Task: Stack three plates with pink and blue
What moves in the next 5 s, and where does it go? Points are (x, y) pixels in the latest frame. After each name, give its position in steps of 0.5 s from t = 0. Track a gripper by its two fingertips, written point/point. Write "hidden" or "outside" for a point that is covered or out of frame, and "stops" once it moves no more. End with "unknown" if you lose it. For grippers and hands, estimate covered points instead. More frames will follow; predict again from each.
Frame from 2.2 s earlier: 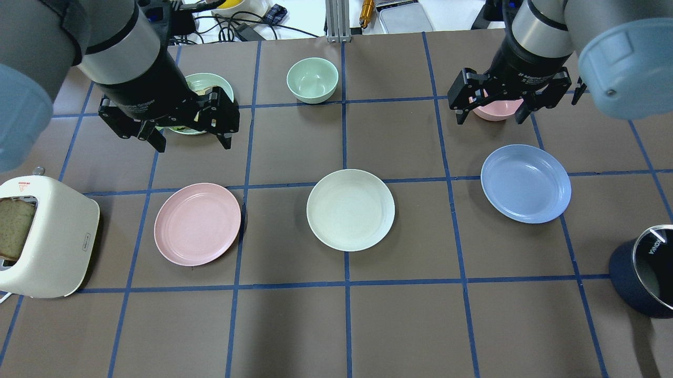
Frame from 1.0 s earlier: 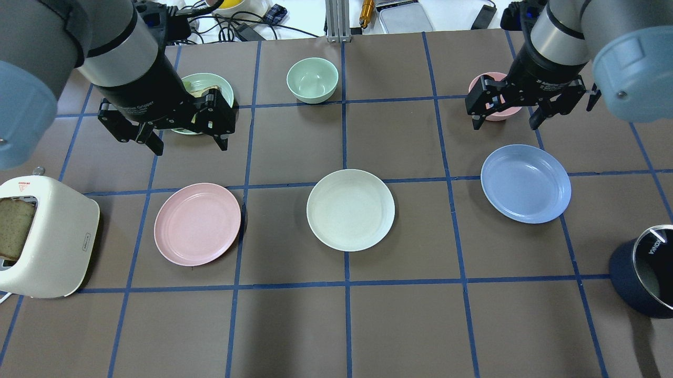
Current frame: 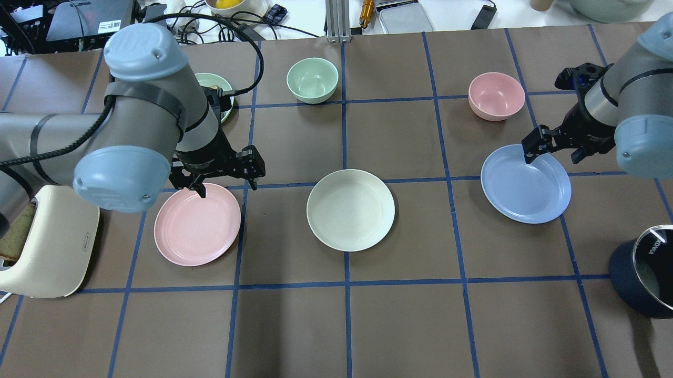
pink plate: (198, 224) (198, 224) (198, 224) (198, 224) (198, 224) (198, 224) (198, 224) (198, 224) (197, 224) (198, 222) (212, 206)
blue plate: (526, 184) (526, 184) (526, 184) (526, 184) (526, 184) (526, 184) (529, 180) (534, 174) (536, 171) (537, 170) (538, 165)
robot's left gripper: (206, 193)/(252, 186) (213, 205)/(257, 199) (220, 207)/(261, 201) (224, 206)/(264, 201) (213, 211)/(252, 208) (216, 213)/(253, 210) (225, 218)/(254, 214) (230, 219)/(249, 217) (235, 218)/(241, 217) (237, 218)/(238, 218) (233, 206)/(234, 206)
robot's right gripper: (528, 159)/(571, 160) (545, 169)/(584, 170) (549, 175)/(586, 176) (549, 181)/(583, 183) (550, 183)/(574, 184) (560, 184)/(563, 184) (566, 179)/(568, 179) (575, 168)/(577, 168) (577, 165)/(579, 165) (578, 163)/(580, 163) (581, 157)/(583, 157)

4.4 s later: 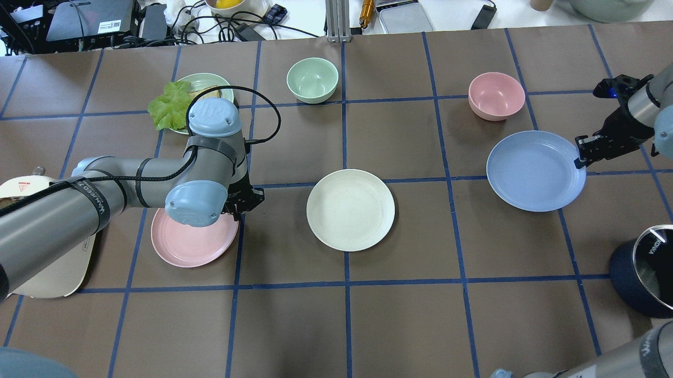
pink plate: (195, 226) (209, 210) (223, 194) (243, 183) (280, 186) (310, 187) (328, 189) (337, 200) (340, 205) (344, 204) (347, 206)
robot's left gripper: (237, 218)/(238, 218) (233, 210)/(234, 210) (249, 189)/(250, 189) (294, 181)/(295, 181) (328, 187)/(330, 187) (356, 185)/(358, 185) (376, 190)/(377, 190) (380, 201)/(381, 201) (383, 201)/(384, 201) stops

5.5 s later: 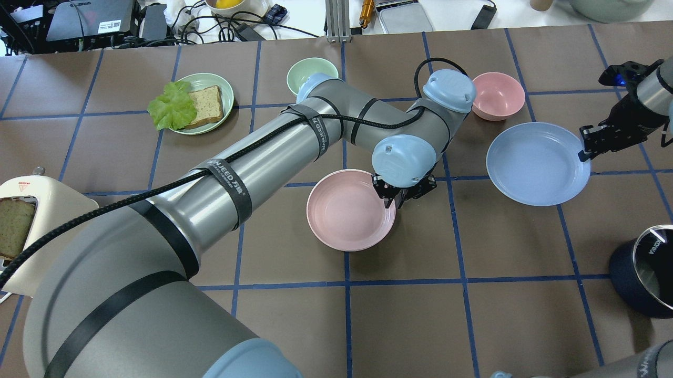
blue plate: (538, 164) (535, 164) (505, 166) (473, 167) (426, 174) (380, 183) (365, 192) (358, 200) (351, 208) stops
robot's left gripper: (389, 205)/(392, 205) (373, 203)/(405, 204) (353, 175)/(395, 180) (317, 141)/(362, 147) (266, 115)/(314, 122) (218, 108)/(268, 116) (183, 108)/(236, 114) (172, 115)/(225, 118) (169, 121)/(224, 123) stops
robot's right gripper: (581, 158)/(583, 158) (578, 159)/(581, 159) (554, 163)/(556, 164) (519, 167)/(521, 167) (468, 174)/(470, 174) (422, 183)/(424, 183) (400, 194)/(402, 194) (398, 204)/(400, 205) (390, 194)/(407, 198) (402, 150)/(445, 153) (438, 122)/(488, 121)

